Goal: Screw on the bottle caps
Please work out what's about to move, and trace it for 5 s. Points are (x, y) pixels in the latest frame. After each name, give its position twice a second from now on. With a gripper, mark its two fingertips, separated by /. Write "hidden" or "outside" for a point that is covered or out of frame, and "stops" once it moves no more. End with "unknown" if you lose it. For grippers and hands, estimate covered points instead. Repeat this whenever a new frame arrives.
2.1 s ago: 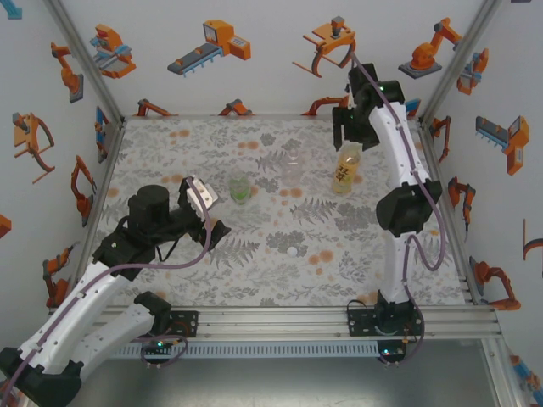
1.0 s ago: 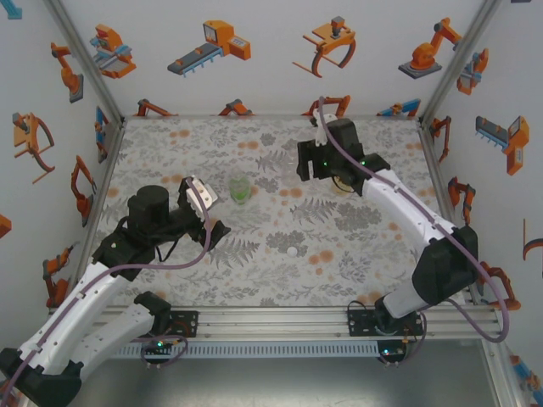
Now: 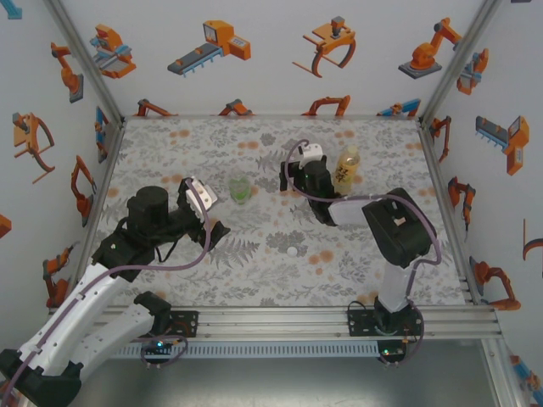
clear plastic bottle: (292, 167) (292, 167) (292, 167) (284, 173) (275, 180) (260, 187) (241, 196) (235, 198) (234, 198) (231, 198) (225, 203)
robot's left gripper: (214, 192)/(234, 221) (214, 192)/(234, 221) (214, 192)/(234, 221) (214, 192)/(234, 221) (218, 193)/(237, 225) (223, 188)/(239, 223) (231, 189)/(241, 223) (239, 189)/(246, 219) (242, 195)/(246, 216) (240, 197)/(245, 218) (231, 194)/(239, 215)
robot's right gripper: (283, 163)/(307, 160) (282, 156)/(302, 153) (282, 153)/(298, 151) (283, 149)/(299, 145) (276, 154)/(291, 146) (237, 197)/(246, 181) (226, 200)/(234, 184) (222, 197)/(230, 181) (223, 194)/(232, 178) (245, 185)/(259, 164) (284, 175)/(304, 167)

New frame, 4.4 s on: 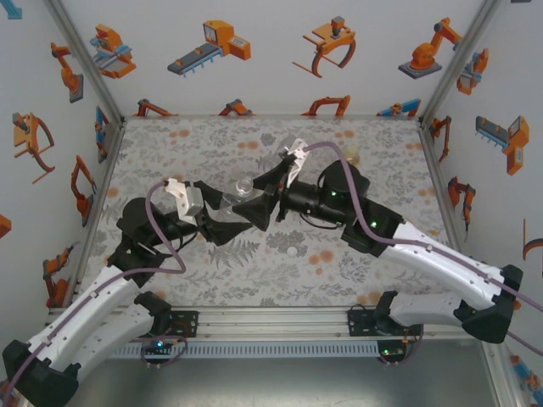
clear plastic bottle: (232, 198) (226, 202) (220, 206) stops
robot's left gripper: (241, 197)/(246, 218) (234, 193)/(241, 213) (221, 199)/(231, 220) stops
robot's right gripper: (236, 191)/(250, 171) (280, 168)/(302, 158) (292, 211)/(304, 209) (284, 236)/(296, 234) (282, 234)/(294, 232) (282, 237)/(294, 235) (282, 238)/(293, 236) (281, 240)/(293, 238) (280, 238)/(286, 237) (283, 234)/(291, 236) (301, 231)/(306, 232)

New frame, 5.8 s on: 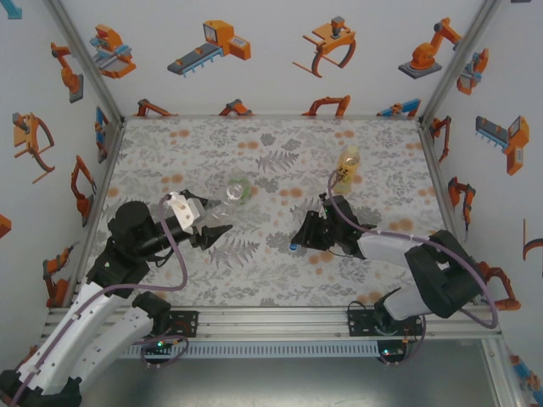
clear plastic bottle: (218, 208) (218, 208) (218, 208) (218, 208) (219, 208) (219, 208) (220, 209) (221, 211) (224, 217) (227, 223) (232, 230)
robot's left gripper: (222, 200)/(231, 220) (222, 200)/(231, 220) (222, 200)/(231, 220) (222, 200)/(232, 220) (222, 200)/(232, 220) (224, 201)/(233, 221) (224, 201)/(233, 221) (224, 201)/(233, 221) (224, 201)/(233, 221) (230, 208)/(237, 228) (242, 228)/(243, 250)
robot's right gripper: (297, 229)/(306, 232) (285, 220)/(298, 219) (286, 234)/(299, 232) (287, 235)/(298, 233) (287, 233)/(296, 231) (286, 226)/(295, 224) (285, 234)/(296, 232) (286, 236)/(297, 234) (286, 235)/(295, 234) (284, 213)/(294, 210) (278, 219)/(281, 208)

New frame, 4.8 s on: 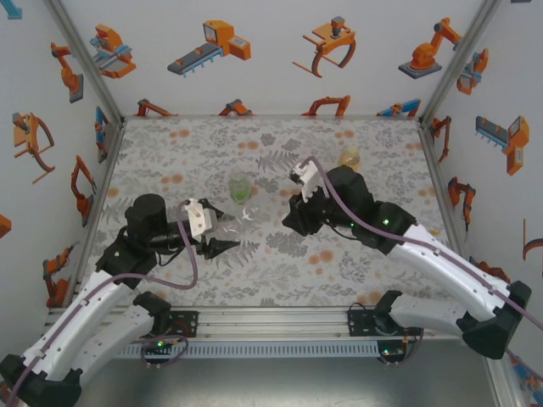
clear plastic bottle: (229, 226) (236, 236) (243, 246) (243, 247) (242, 248) (238, 248) (226, 241) (226, 236) stops
white and blue bottle cap: hidden hidden (272, 232) (271, 235) (269, 238) (264, 238) (252, 229) (251, 226) (253, 224) stops
robot's left gripper: (236, 217)/(240, 238) (246, 236)/(245, 258) (246, 236)/(245, 257) (245, 238)/(245, 259) (245, 241)/(244, 262) (242, 239)/(242, 259) (230, 232)/(234, 252) (233, 227)/(237, 248) stops
robot's right gripper: (279, 209)/(286, 201) (271, 233)/(270, 219) (266, 238)/(264, 224) (263, 243)/(261, 229) (264, 249)/(260, 234) (259, 243)/(256, 229) (248, 214)/(253, 209) (255, 205)/(262, 203) (260, 200)/(268, 202) (254, 199)/(261, 201) (255, 199)/(263, 201)

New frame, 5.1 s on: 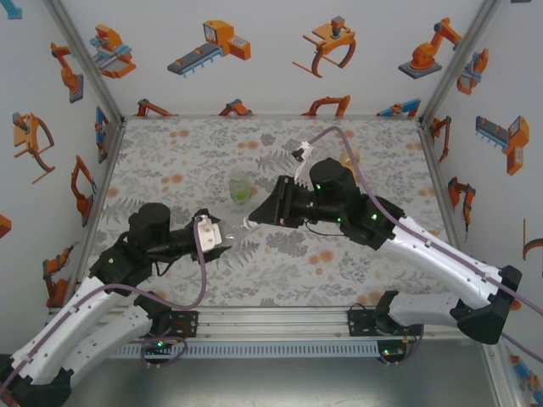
white and blue bottle cap: (251, 221) (253, 222) (254, 223) (256, 225) (258, 226) (260, 228) (260, 230) (255, 228) (247, 219) stops
robot's right gripper: (255, 199)/(262, 201) (254, 200)/(264, 203) (253, 199)/(268, 201) (267, 212)/(277, 194) (264, 241)/(257, 215) (259, 242)/(253, 223) (257, 240)/(252, 226) (250, 227)/(251, 215) (249, 198)/(256, 199) (251, 199)/(259, 202) (246, 202)/(262, 203)

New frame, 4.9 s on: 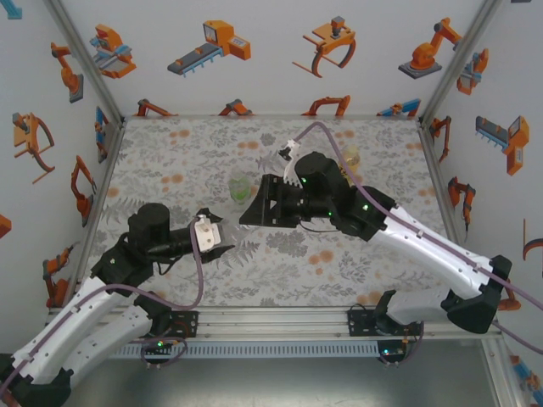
clear plastic bottle: (225, 231) (228, 234) (234, 238) (234, 238) (234, 239) (232, 240) (224, 232) (225, 231) (227, 232) (234, 241) (234, 242)
white and blue bottle cap: (248, 221) (254, 223) (260, 227) (260, 227) (260, 228) (259, 229) (247, 221) (248, 219) (252, 222) (260, 230) (260, 232)
robot's left gripper: (234, 222)/(238, 243) (237, 224)/(241, 246) (241, 229)/(243, 251) (241, 229)/(243, 251) (241, 229)/(243, 251) (239, 231)/(242, 253) (231, 223)/(236, 244) (232, 220)/(238, 241) (236, 222)/(240, 243) (242, 232)/(243, 253) (242, 233)/(243, 255)
robot's right gripper: (245, 202)/(260, 205) (253, 201)/(266, 187) (258, 238)/(253, 215) (255, 240)/(251, 220) (252, 236)/(247, 219) (249, 235)/(247, 221) (243, 203)/(251, 199) (244, 196)/(257, 197) (243, 197)/(257, 183) (257, 245)/(252, 222) (256, 246)/(251, 228)

